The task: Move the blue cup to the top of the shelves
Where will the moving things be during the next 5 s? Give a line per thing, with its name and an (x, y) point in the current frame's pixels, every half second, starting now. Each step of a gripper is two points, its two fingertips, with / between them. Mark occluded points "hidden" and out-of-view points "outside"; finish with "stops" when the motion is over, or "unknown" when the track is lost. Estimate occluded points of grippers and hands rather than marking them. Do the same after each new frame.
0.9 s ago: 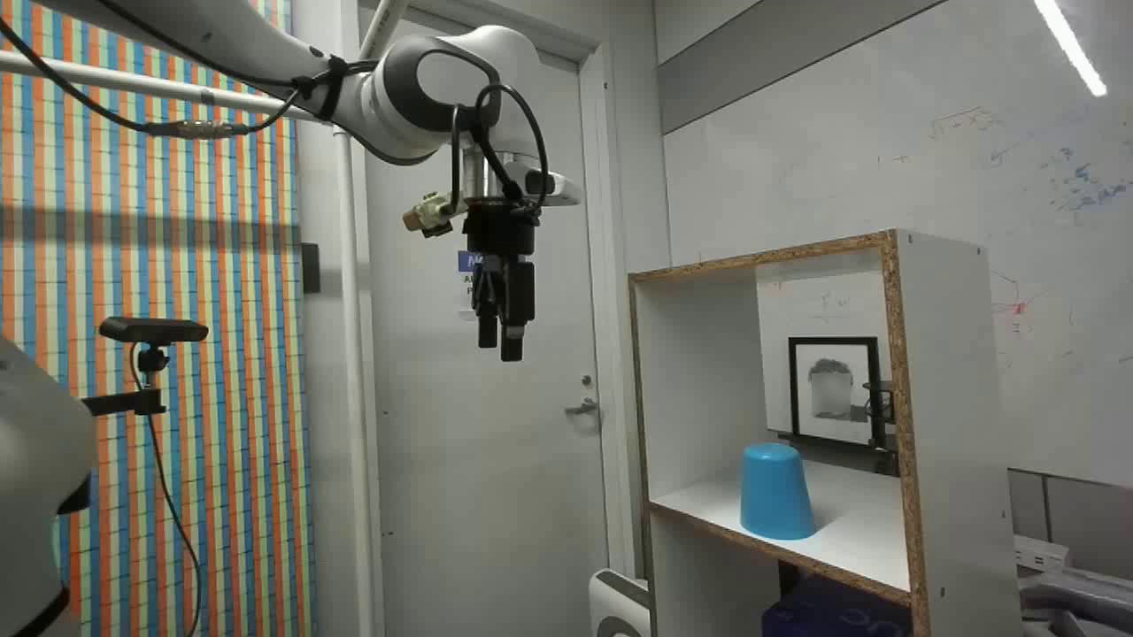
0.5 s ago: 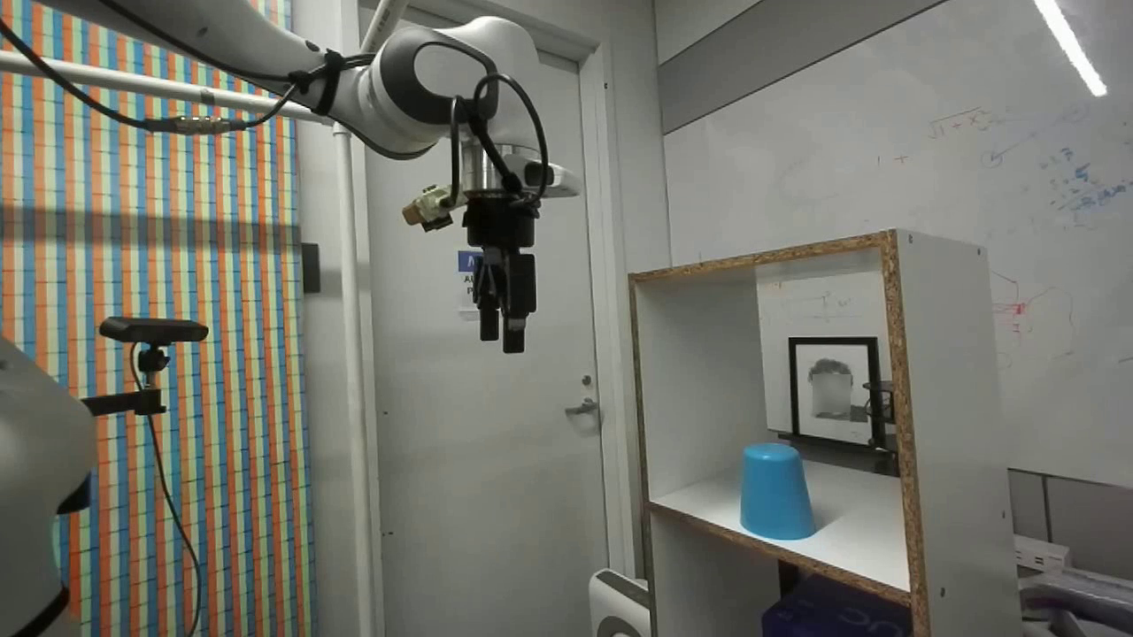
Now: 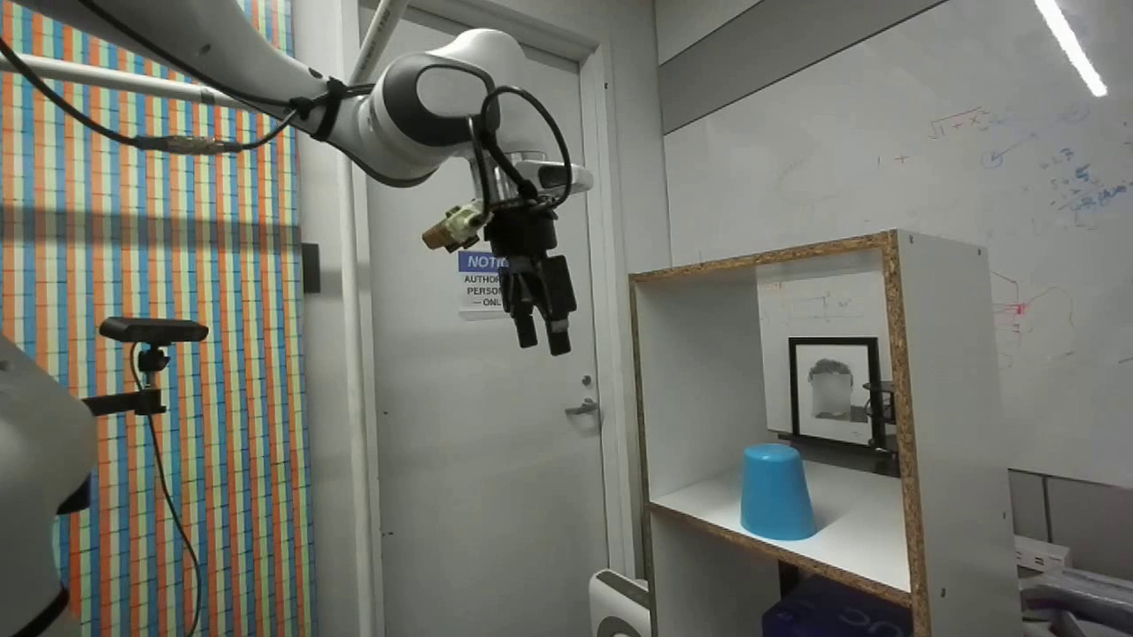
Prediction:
blue cup: (775, 492) (775, 492) (775, 492) (775, 492) (775, 492) (775, 492) (751, 487) (663, 445) (602, 317) (657, 162) (749, 148)
gripper: (562, 352)/(531, 347) (621, 423)/(581, 406) (652, 475)/(593, 448) (735, 496)/(667, 465) (789, 485)/(719, 458) (804, 492)/(737, 467) (769, 490)/(721, 470) (674, 452)/(637, 434) (608, 312)/(581, 310) (660, 138)/(632, 150) (765, 145)/(730, 148)

